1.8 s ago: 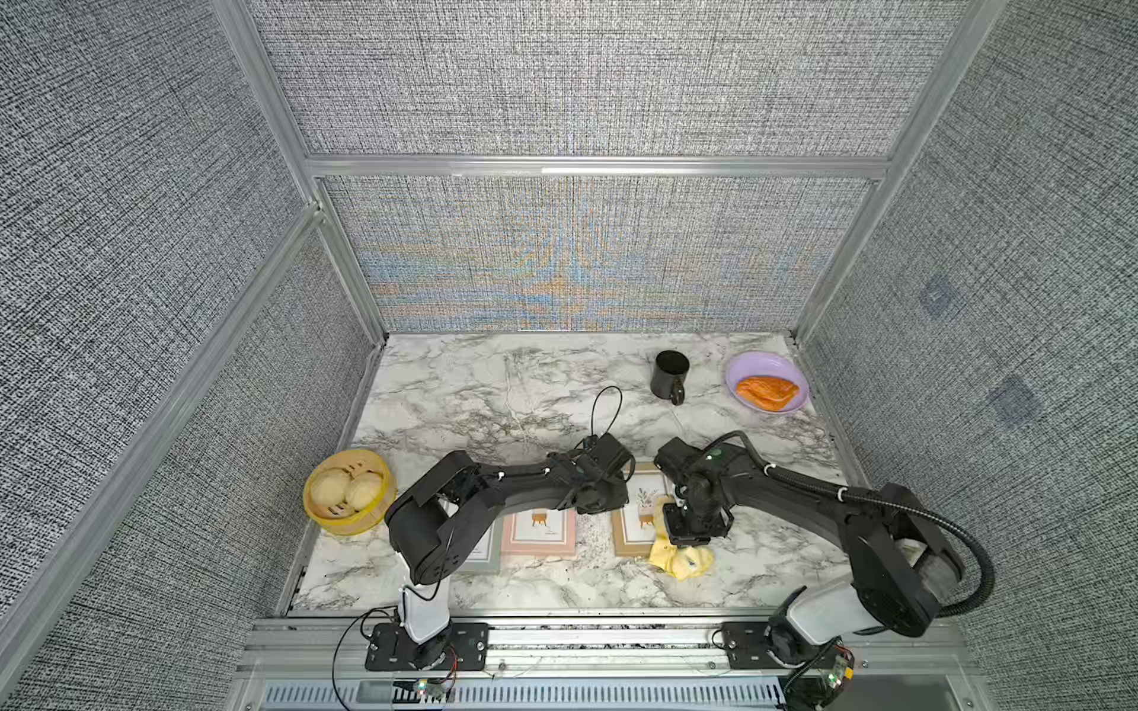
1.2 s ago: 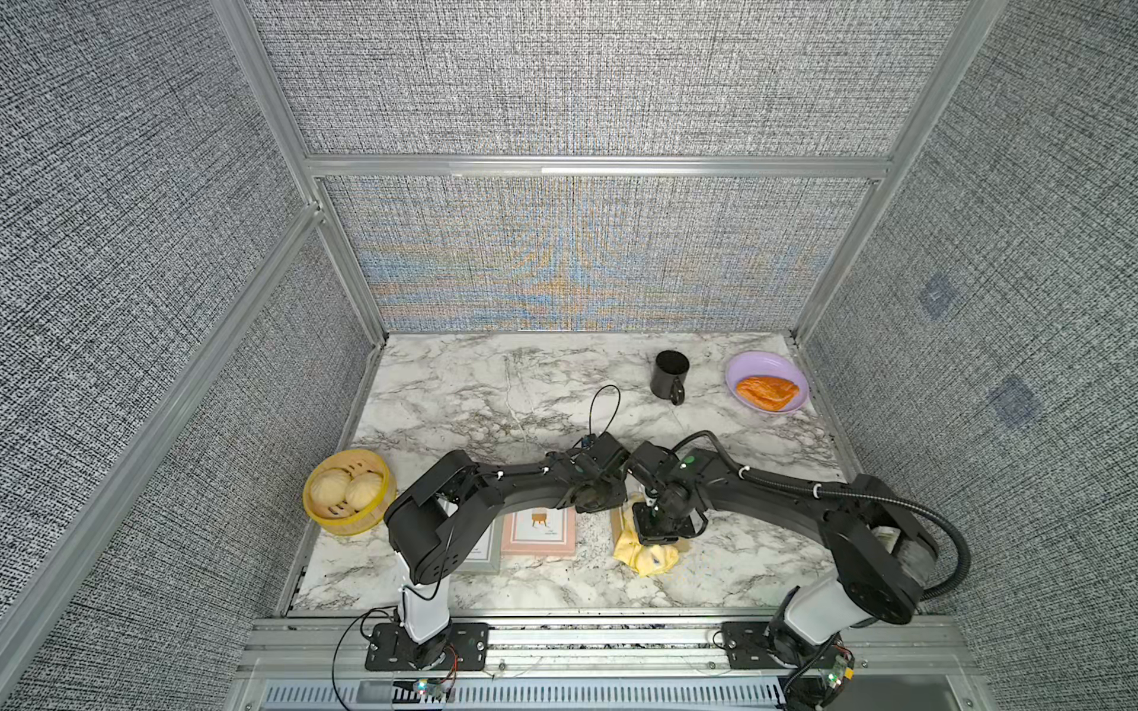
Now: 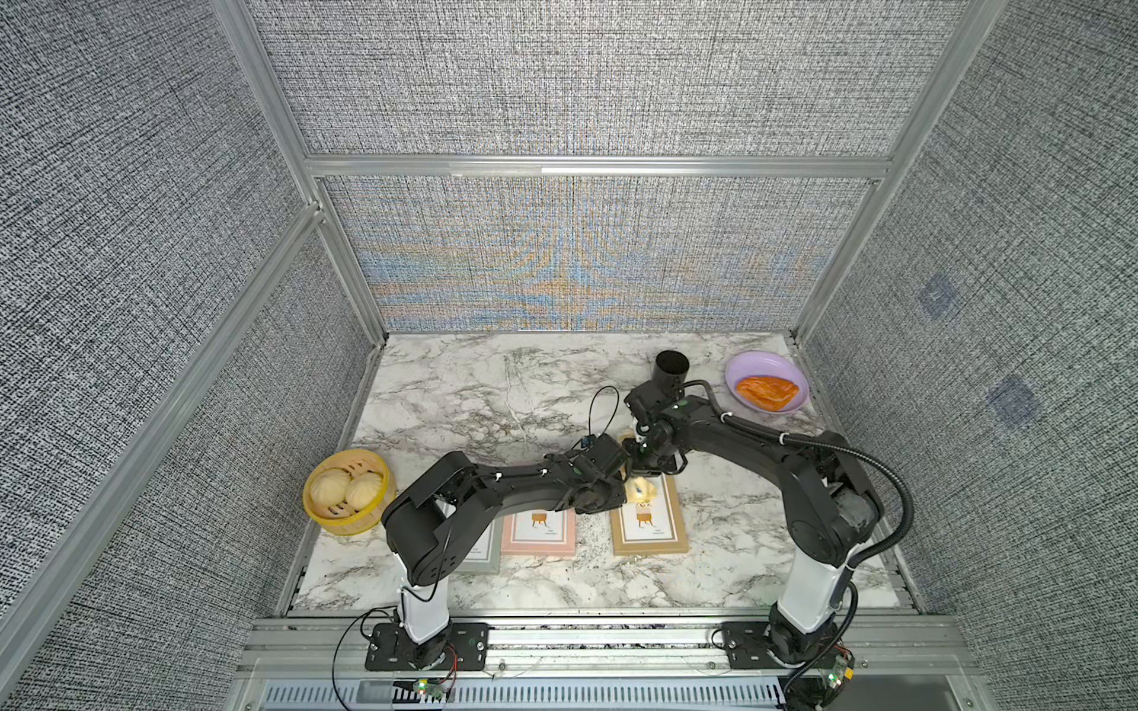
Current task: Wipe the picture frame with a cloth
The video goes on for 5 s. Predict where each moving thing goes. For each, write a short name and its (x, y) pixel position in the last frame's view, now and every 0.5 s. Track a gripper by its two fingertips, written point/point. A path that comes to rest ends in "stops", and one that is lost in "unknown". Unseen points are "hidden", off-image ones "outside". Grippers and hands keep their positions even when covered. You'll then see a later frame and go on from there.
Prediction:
yellow cloth: (642, 478) (646, 504) (650, 530) (642, 542) (660, 515) (656, 497) (652, 489) stops
robot's left gripper: (609, 501)/(618, 498) (609, 501)/(618, 498) (610, 500)/(620, 498) (611, 500)/(620, 498) (599, 498)/(624, 492) (603, 486)/(640, 473) (608, 477)/(641, 455) (630, 463)/(662, 444) (629, 475)/(663, 458) (637, 477)/(664, 458) (650, 470)/(663, 459)
robot's right gripper: (631, 473)/(633, 473) (672, 492)/(674, 493) (675, 541)/(677, 541) (645, 540)/(647, 540) (670, 518)/(672, 519) (656, 498)/(661, 501) (652, 489)/(657, 493) (648, 482)/(652, 486) (646, 480)/(651, 485) stops

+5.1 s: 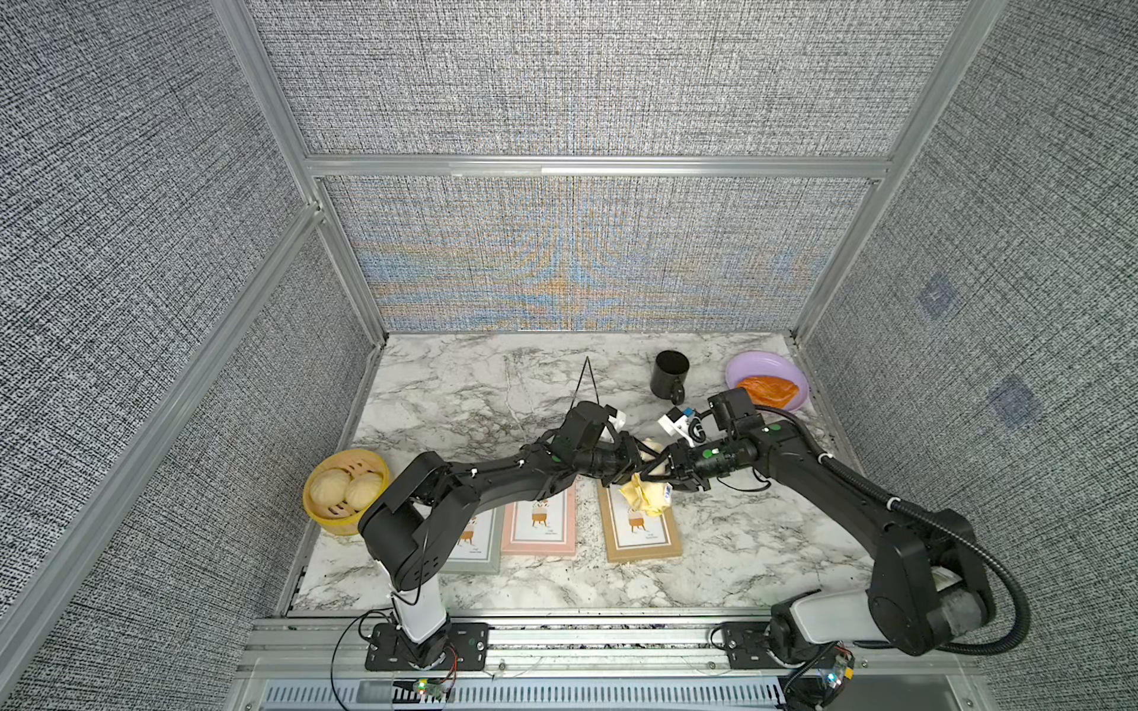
yellow cloth: (647, 485) (642, 485) (627, 487) (627, 494) (632, 497) (617, 501) (624, 500) (622, 502) (596, 507) (590, 526) (596, 509)
robot's left gripper: (655, 467)/(663, 460) (653, 467)/(654, 465) (633, 465)/(635, 465) (640, 470)/(643, 470) (648, 478)/(650, 478) (628, 481)/(631, 482) (628, 479)/(630, 479) (627, 477)/(629, 477) (606, 474)/(608, 474) (602, 520)/(605, 520) (607, 470)/(610, 470)
robot's right gripper: (640, 476)/(647, 481) (656, 470)/(666, 477) (667, 507)/(684, 512) (659, 512)/(674, 514) (658, 515)/(668, 517) stops

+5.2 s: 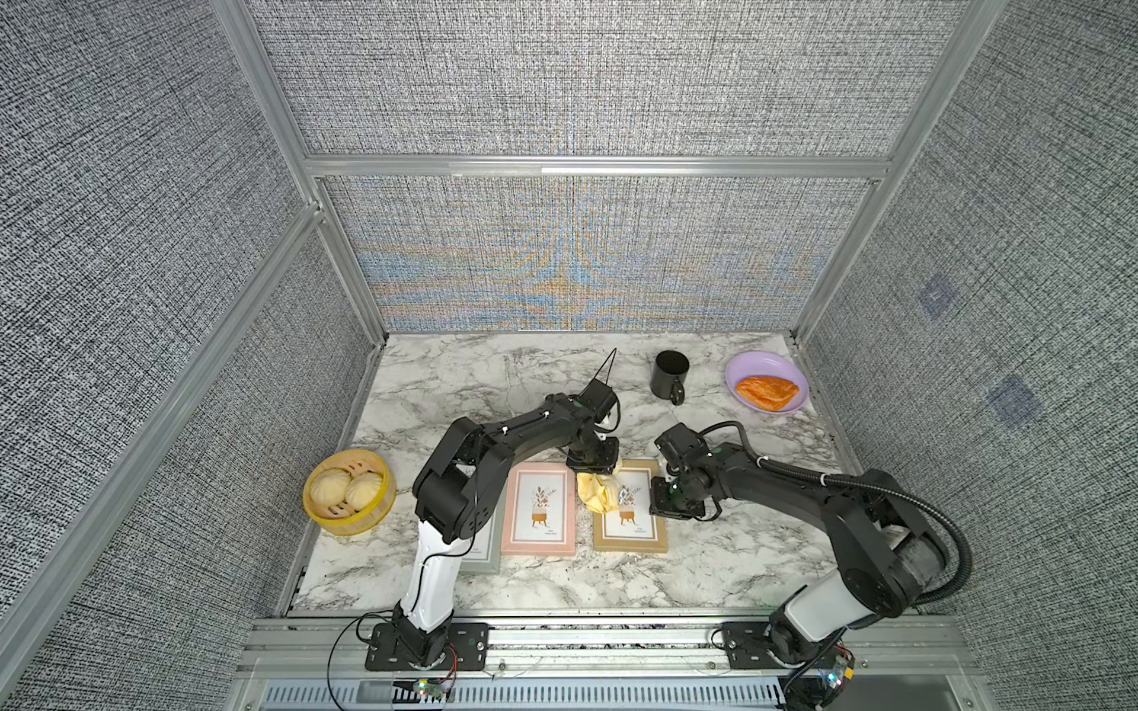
yellow cloth: (597, 489) (592, 542) (593, 546) (593, 550) (596, 549) (600, 545) (610, 559) (626, 560) (625, 559) (624, 558) (635, 565)
robot's left gripper: (606, 472)/(608, 472) (599, 529)/(602, 529) (602, 471)/(604, 471) (595, 523)/(597, 523) (603, 526)/(605, 526) (609, 531)/(611, 531) (614, 538)/(617, 538) (635, 540)/(637, 540) (634, 535)/(637, 535) (634, 535)/(637, 535) (647, 543)/(650, 543)

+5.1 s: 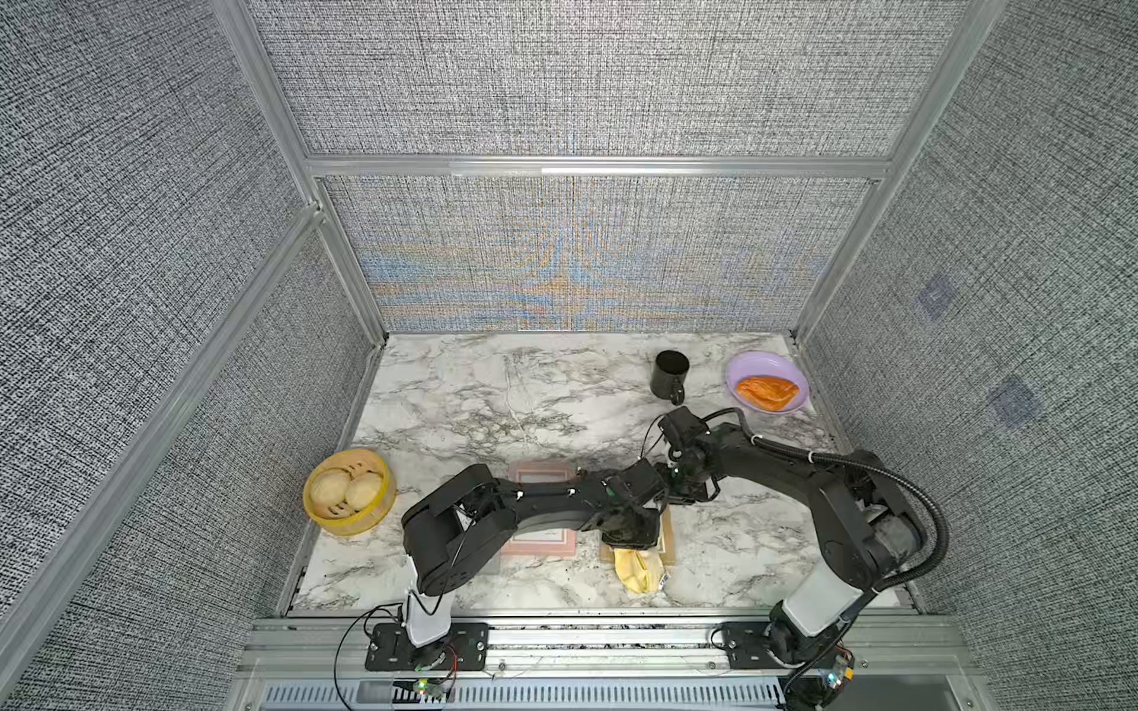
yellow cloth: (638, 567) (640, 568) (642, 570) (640, 571) (638, 571) (603, 571) (621, 567) (612, 565) (604, 564) (605, 534) (592, 541)
robot's left gripper: (649, 545)/(652, 546) (620, 542)/(623, 542) (653, 548)/(656, 549) (620, 545)/(622, 545) (649, 549)/(652, 549) (609, 546)/(612, 546) (628, 546)/(631, 546) (603, 537)/(606, 537) (603, 544)/(606, 544) (607, 506)/(609, 506) (595, 525)/(598, 525)

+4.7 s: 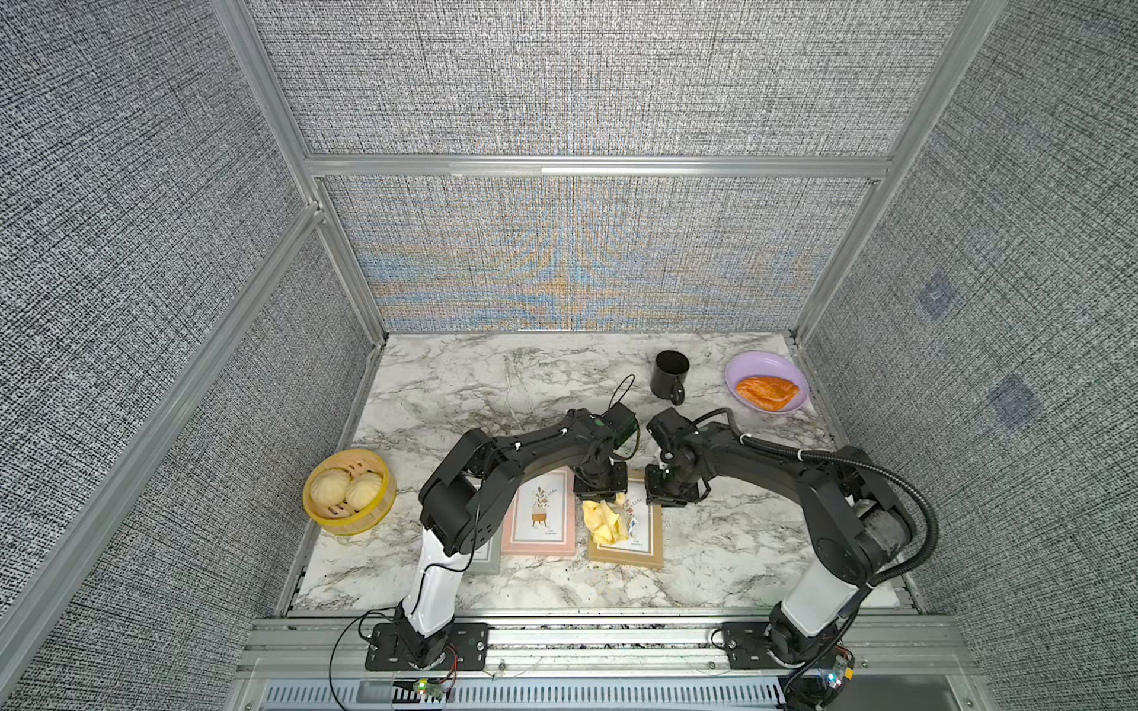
yellow cloth: (606, 519) (582, 556) (590, 557) (609, 562) (599, 554) (607, 518) (608, 528) (612, 542) (605, 547) (597, 540) (606, 507)
robot's left gripper: (608, 501)/(611, 501) (583, 548)/(586, 548) (597, 538)/(599, 537) (622, 547)/(625, 547) (596, 533)/(599, 533) (608, 487)/(611, 486) (627, 507)/(630, 507) (607, 528)/(610, 527) (620, 543)/(623, 543) (602, 517)/(604, 517) (616, 493)/(618, 492)
robot's right gripper: (651, 505)/(659, 506) (650, 505)/(659, 506) (650, 505)/(659, 506) (650, 505)/(658, 506) (649, 504)/(658, 505) (649, 505)/(657, 506) (649, 505)/(657, 506) (648, 505)/(657, 506) (649, 505)/(657, 506) (645, 501)/(657, 502) (649, 476)/(673, 481)

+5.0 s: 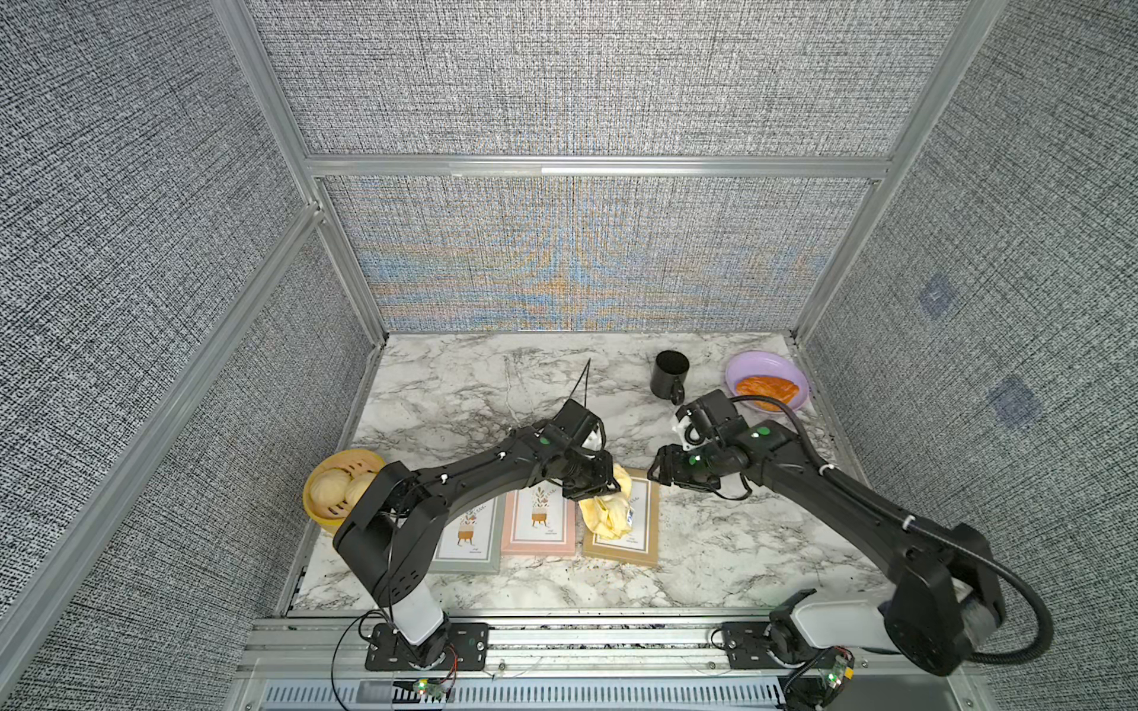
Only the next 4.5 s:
yellow cloth: (606, 505) (617, 469) (615, 469) (622, 469) (689, 472) (706, 505) stops
robot's left gripper: (616, 490)/(618, 489) (628, 451)/(632, 449) (625, 454)/(629, 451) (621, 458)/(634, 450) (581, 459)/(602, 446) (571, 466)/(593, 456) (550, 465)/(576, 459) (467, 442)/(501, 439) (424, 426)/(455, 421) (422, 434)/(452, 430)
robot's right gripper: (648, 476)/(672, 480) (624, 472)/(650, 486) (612, 461)/(623, 472) (620, 462)/(621, 464) (688, 470)/(690, 472) (702, 491)/(732, 503) (712, 486)/(750, 498) (704, 457)/(746, 463) (718, 432)/(760, 434) (714, 442)/(755, 442)

